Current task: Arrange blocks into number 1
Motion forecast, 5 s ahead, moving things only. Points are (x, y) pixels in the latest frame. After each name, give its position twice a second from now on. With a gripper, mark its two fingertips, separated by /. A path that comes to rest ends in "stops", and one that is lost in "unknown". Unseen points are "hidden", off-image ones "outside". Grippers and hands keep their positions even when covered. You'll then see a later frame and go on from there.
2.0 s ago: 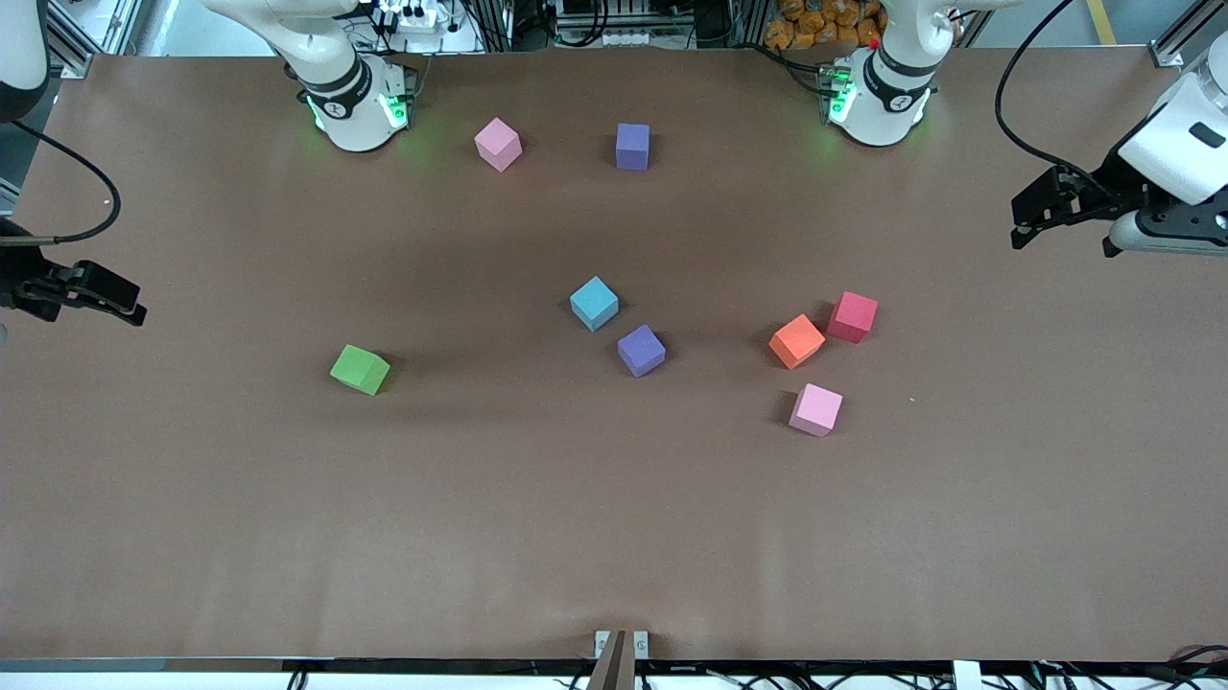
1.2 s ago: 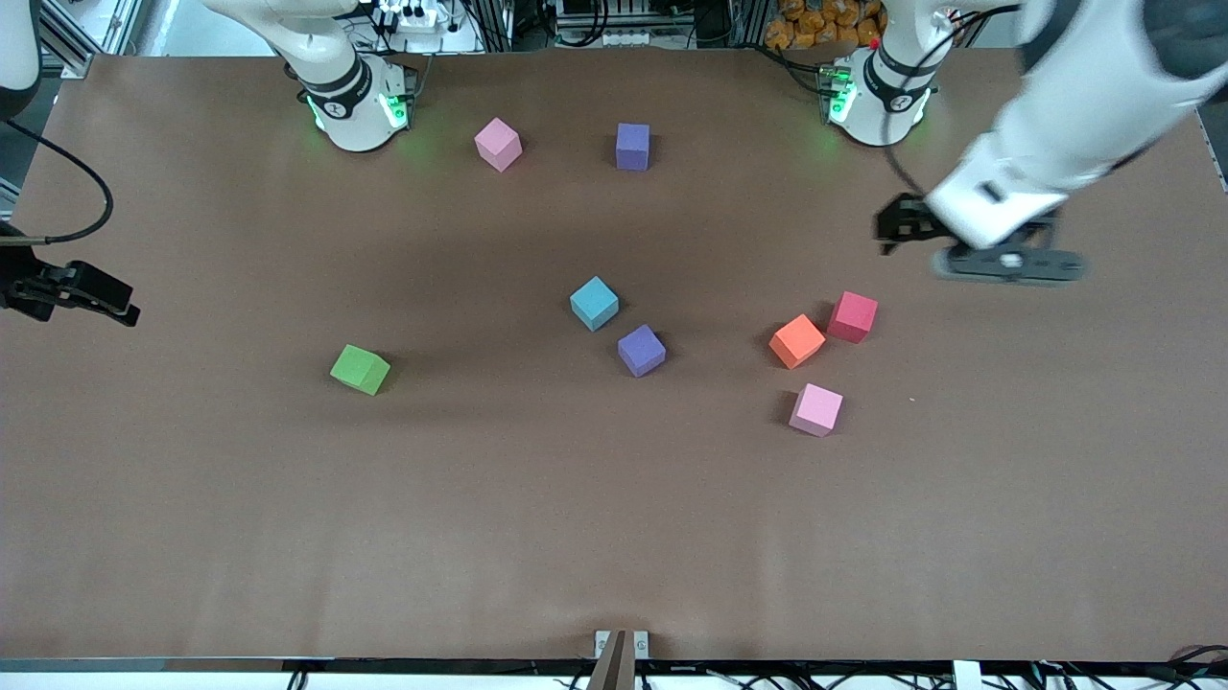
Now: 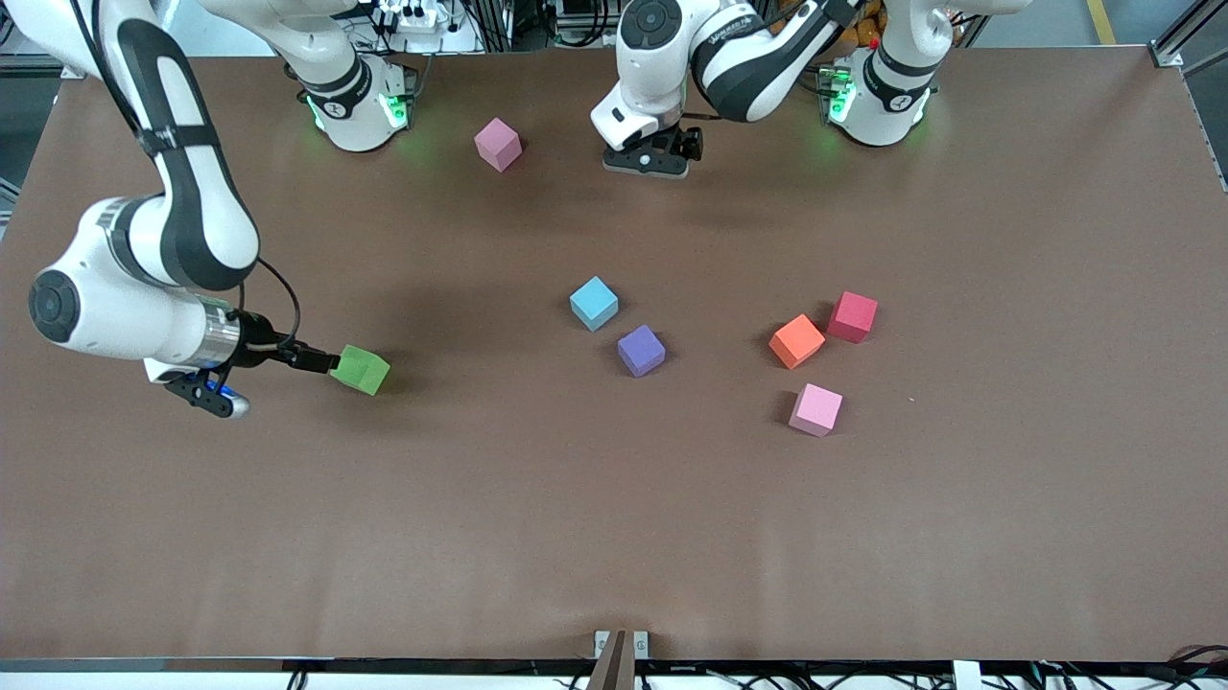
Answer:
green block: (359, 370) (359, 370) (359, 370) (359, 370) (359, 370) (363, 372) (353, 378) (333, 385) (328, 378) (357, 361) (358, 346)
cyan block: (595, 303) (595, 303) (595, 303) (595, 303) (595, 303) hidden hidden hidden (609, 233) (622, 215) (630, 205)
robot's left gripper: (629, 158)/(679, 164) (629, 188)/(680, 191) (621, 279)/(670, 265) (592, 306)/(632, 278) (581, 324)/(616, 292) (573, 316)/(608, 285) (583, 320)/(611, 297) (570, 284)/(599, 273) (596, 236)/(626, 234) (607, 218)/(637, 219) (617, 209)/(646, 211)
robot's right gripper: (293, 343)/(335, 362) (305, 354)/(346, 375) (319, 355)/(360, 376) (322, 357)/(363, 378) (328, 360)/(369, 381) (348, 364)/(376, 377) (337, 371)/(364, 383) (313, 378)/(340, 390) (303, 374)/(331, 386) (342, 357)/(372, 365) (342, 342)/(373, 349)

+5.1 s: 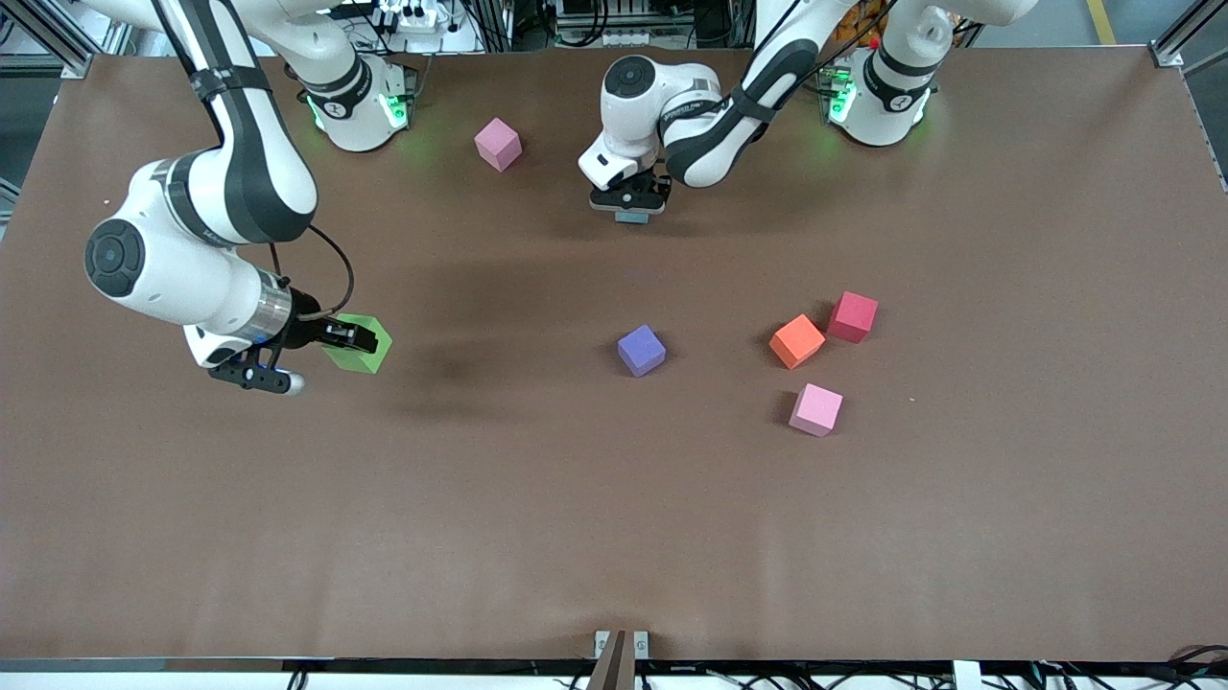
green block: (359, 343) (367, 335) (371, 332) (376, 329) (381, 327) (384, 326) (385, 326) (397, 322) (440, 312) (526, 274) (581, 248)
cyan block: (631, 203) (629, 197) (629, 193) (628, 190) (627, 183) (627, 178) hidden hidden hidden (627, 180) (627, 180)
robot's left gripper: (616, 207)/(646, 209) (615, 202)/(644, 204) (613, 195)/(642, 198) (612, 193)/(641, 195) (611, 187)/(640, 189) (612, 180)/(641, 182) (607, 181)/(651, 182) (579, 211)/(626, 205) (607, 268)/(658, 252) (689, 350)/(737, 321) (751, 395)/(798, 363)
robot's right gripper: (343, 340)/(373, 346) (351, 332)/(383, 337) (361, 327)/(393, 331) (363, 325)/(394, 329) (367, 324)/(399, 327) (368, 323)/(400, 327) (369, 323)/(401, 327) (373, 322)/(405, 325) (408, 315)/(441, 316) (515, 267)/(548, 272) (576, 234)/(605, 242)

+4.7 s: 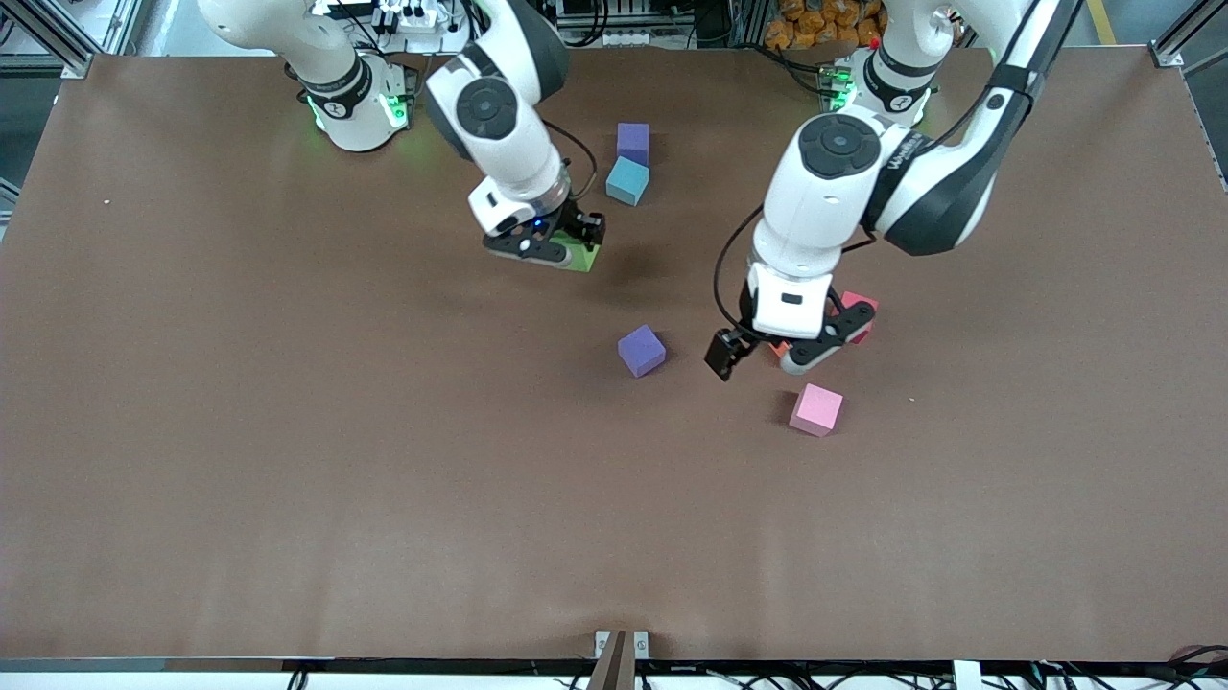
green block: (574, 247) (587, 248) (601, 238) (612, 214) (612, 211) stops
robot's left gripper: (723, 377)/(770, 346) (778, 409)/(825, 378) (740, 401)/(789, 374) (707, 375)/(755, 349) (709, 378)/(754, 349) (714, 374)/(759, 345) (725, 381)/(769, 350) (733, 389)/(776, 357) (728, 391)/(773, 359) (671, 368)/(718, 343) (647, 350)/(693, 328)
robot's right gripper: (559, 240)/(590, 245) (581, 239)/(608, 249) (586, 229)/(613, 239) (599, 208)/(627, 214) (599, 204)/(628, 209) (608, 198)/(636, 202) (605, 195)/(643, 200) (605, 194)/(650, 200) (553, 229)/(602, 234) (407, 295)/(462, 296) (286, 327)/(345, 329)

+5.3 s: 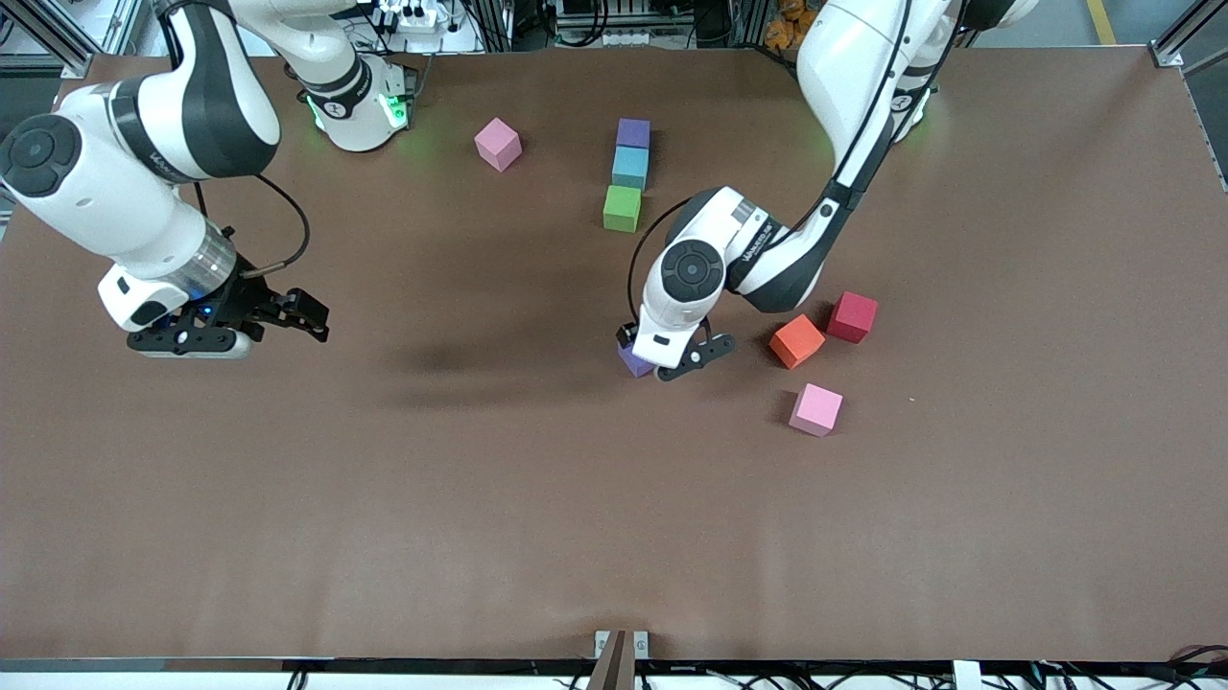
purple block: (641, 351) (641, 351) (641, 351) hidden hidden hidden (639, 266) (628, 252) (618, 237) (620, 232) hidden
robot's left gripper: (635, 340)/(681, 318) (625, 343)/(669, 321) (621, 359)/(665, 337) (620, 360)/(658, 342) (624, 354)/(651, 341) (618, 304)/(645, 297) (611, 266)/(639, 261) (605, 251)/(632, 249) (599, 236)/(626, 237) (605, 227)/(632, 228) (591, 238)/(639, 239)
robot's right gripper: (263, 336)/(323, 336) (340, 319)/(396, 302) (419, 250)/(465, 222) (449, 203)/(488, 171) (470, 187)/(505, 157) (478, 164)/(512, 136) (479, 151)/(514, 126) (478, 151)/(512, 126) (477, 151)/(512, 127) (475, 152)/(510, 129) (465, 160)/(504, 139)

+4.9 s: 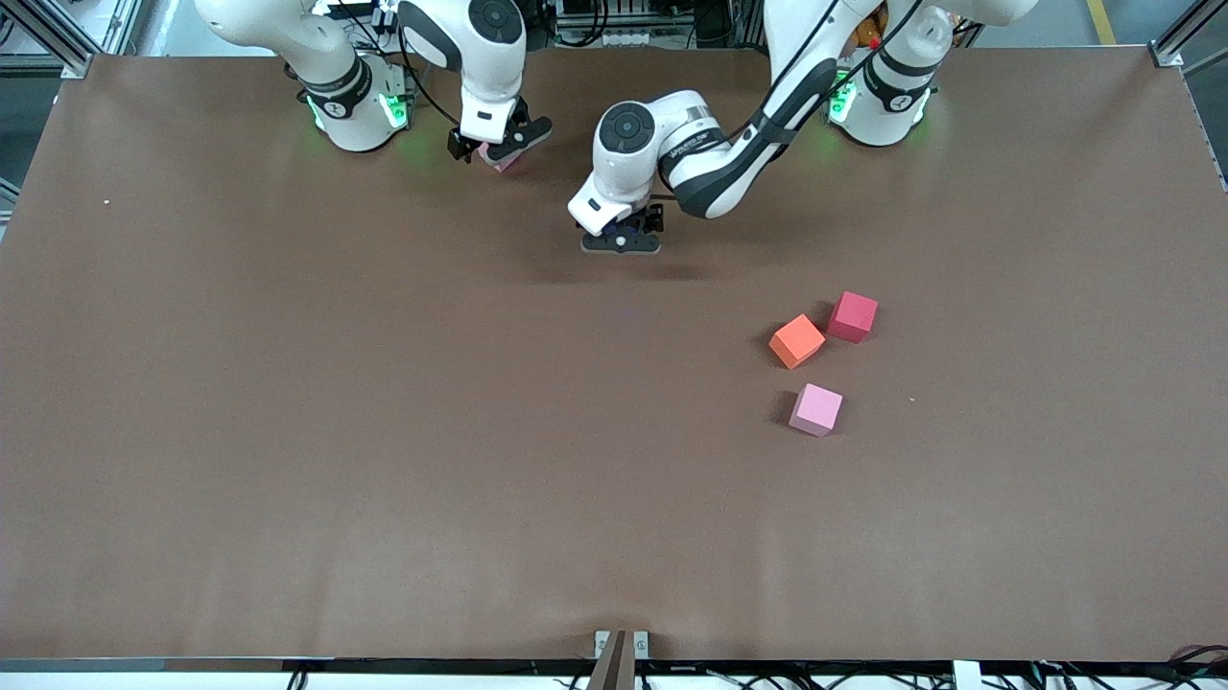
orange block: (796, 341) (796, 341) (796, 341) (796, 341) (796, 341) (796, 341) (796, 341) (791, 342) (775, 343) (712, 324) hidden
robot's left gripper: (594, 233)/(640, 234) (620, 289)/(672, 281) (734, 344)/(783, 319) (795, 349)/(839, 322) (797, 354)/(840, 329) (796, 357)/(840, 332) (789, 360)/(832, 335) (778, 361)/(818, 338) (762, 354)/(791, 340) (681, 319)/(714, 312) (631, 285)/(664, 283)
robot's right gripper: (467, 159)/(506, 137) (443, 185)/(489, 168) (378, 244)/(435, 236) (317, 272)/(377, 268) (259, 299)/(325, 300) (226, 305)/(293, 309) (222, 305)/(289, 310) (203, 310)/(271, 315) (158, 323)/(231, 329) (105, 325)/(187, 326) (61, 325)/(148, 324)

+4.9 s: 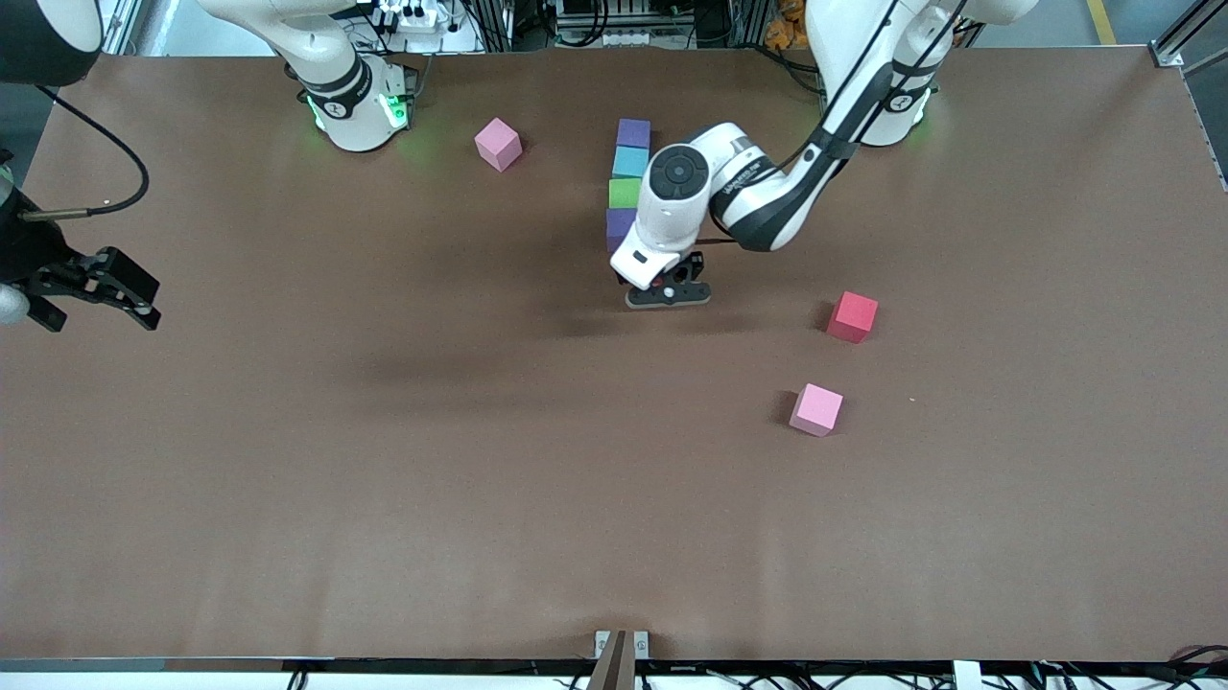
robot's left gripper: (637, 288)/(670, 286) (604, 270)/(637, 271) (604, 270)/(636, 270) (603, 267)/(635, 267) (604, 265)/(635, 265) (591, 269)/(638, 265) (601, 301)/(653, 290) (730, 321)/(791, 303) (926, 308)/(997, 288) (1066, 292)/(1143, 276) (1084, 266)/(1165, 249)
robot's right gripper: (67, 325)/(154, 323) (62, 325)/(148, 324) (64, 326)/(150, 324) (66, 326)/(149, 326) (66, 326)/(149, 325) (70, 329)/(152, 328) (71, 329)/(153, 329) (69, 318)/(151, 318) (36, 300)/(121, 303) (21, 296)/(105, 302) (20, 295)/(104, 302)

